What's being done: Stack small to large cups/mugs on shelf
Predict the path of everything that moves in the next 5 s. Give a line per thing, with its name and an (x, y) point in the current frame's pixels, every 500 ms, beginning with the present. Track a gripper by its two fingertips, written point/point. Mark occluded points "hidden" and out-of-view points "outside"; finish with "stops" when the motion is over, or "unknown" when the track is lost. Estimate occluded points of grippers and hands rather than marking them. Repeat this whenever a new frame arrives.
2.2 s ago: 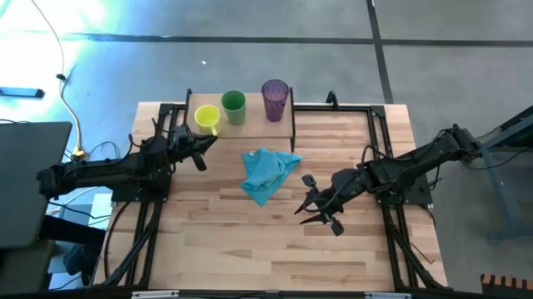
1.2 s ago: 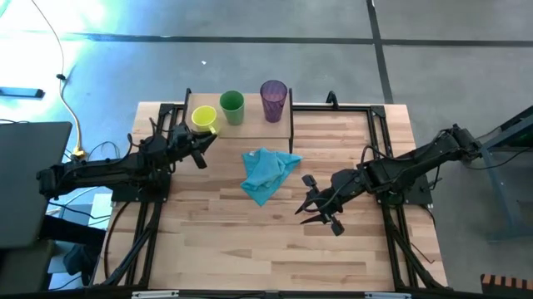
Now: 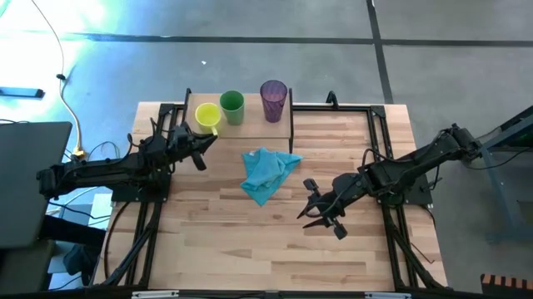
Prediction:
yellow mug: (208, 118) (216, 131) (217, 152) (220, 170) (226, 183) (232, 191) (238, 201) (248, 222) (253, 227) (250, 225) (248, 223)
robot's left gripper: (217, 135)/(217, 135) (221, 146)/(221, 146) (220, 173)/(220, 174) (219, 192)/(219, 192) (227, 204)/(227, 204) (232, 211)/(232, 211) (236, 220)/(236, 220) (241, 242)/(241, 242) (245, 247)/(245, 247) (247, 243)/(246, 247) (245, 243)/(243, 249)

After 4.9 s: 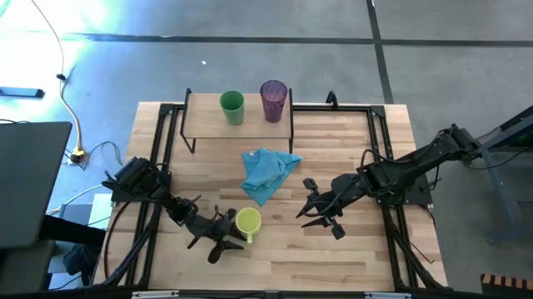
robot's left gripper: (246, 242)/(244, 249) (238, 233)/(236, 240) (231, 211)/(230, 218) (233, 201)/(234, 208) (239, 199)/(239, 206) (243, 201)/(242, 209) (250, 204)/(249, 211) (249, 205)/(248, 212) (250, 207)/(249, 214) (250, 208)/(250, 209) (249, 208)/(249, 208)

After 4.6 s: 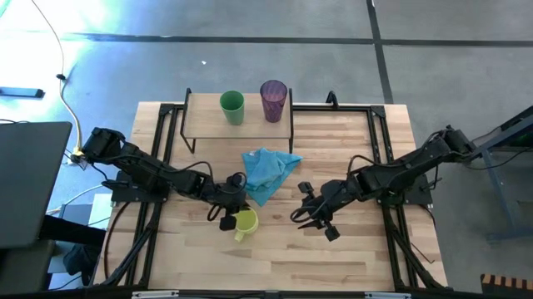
yellow mug: (246, 222) (244, 221) (240, 210) (230, 188) (220, 167) (214, 152) (209, 141) (202, 127) (204, 120) (205, 116) (205, 113)
robot's left gripper: (250, 208)/(250, 209) (248, 207)/(248, 208) (241, 194)/(241, 194) (231, 172)/(231, 172) (219, 152)/(219, 152) (211, 136)/(211, 136) (206, 126)/(206, 126) (201, 112)/(201, 112) (203, 105)/(203, 105) (202, 101)/(202, 101) (203, 98)/(203, 98)
robot's right gripper: (298, 228)/(294, 221) (298, 228)/(293, 221) (293, 224)/(289, 216) (295, 221)/(291, 213) (296, 218)/(292, 210) (296, 216)/(292, 208) (295, 213)/(291, 204) (294, 213)/(291, 204) (294, 213)/(291, 204) (294, 214)/(291, 205) (290, 211)/(287, 203)

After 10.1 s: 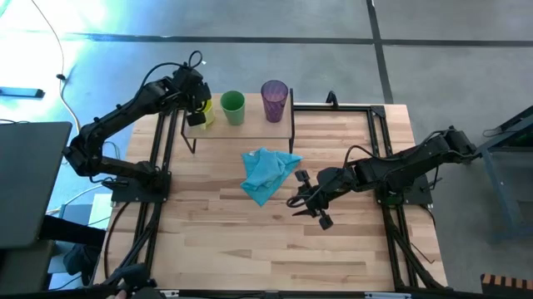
robot's left gripper: (200, 95)/(201, 98) (200, 94)/(201, 99) (199, 91)/(201, 96) (196, 89)/(198, 94) (196, 78)/(199, 84) (187, 87)/(188, 94) (160, 109)/(160, 118) (158, 107)/(158, 115) (189, 121)/(187, 126) (193, 103)/(193, 106) (198, 105)/(198, 108)
robot's right gripper: (292, 215)/(288, 207) (292, 216)/(288, 208) (292, 216)/(288, 208) (292, 216)/(288, 208) (292, 215)/(288, 207) (292, 209)/(288, 201) (317, 189)/(314, 179) (322, 173)/(320, 163) (325, 157)/(325, 147) (328, 137)/(331, 128) (338, 122)/(342, 114)

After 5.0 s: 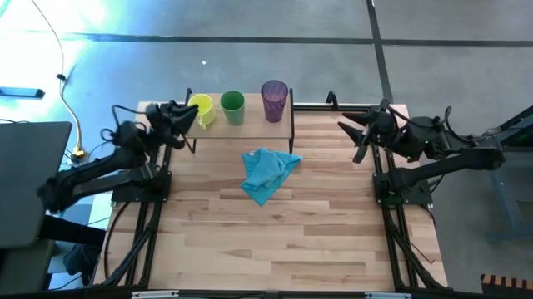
robot's left gripper: (198, 105)/(198, 108) (212, 127)/(213, 131) (213, 146)/(214, 152) (199, 156)/(200, 162) (197, 162)/(197, 168) (200, 161)/(201, 167) (195, 153)/(197, 159) (197, 153)/(198, 159) (195, 154)/(196, 160) (192, 147)/(194, 153) (190, 143)/(192, 149)
robot's right gripper: (338, 122)/(342, 114) (337, 124)/(341, 117) (334, 138)/(336, 130) (337, 158)/(337, 149) (328, 175)/(328, 166) (322, 175)/(322, 166) (332, 174)/(332, 165) (342, 169)/(342, 161) (344, 168)/(345, 159) (350, 164)/(352, 156) (356, 161)/(358, 152)

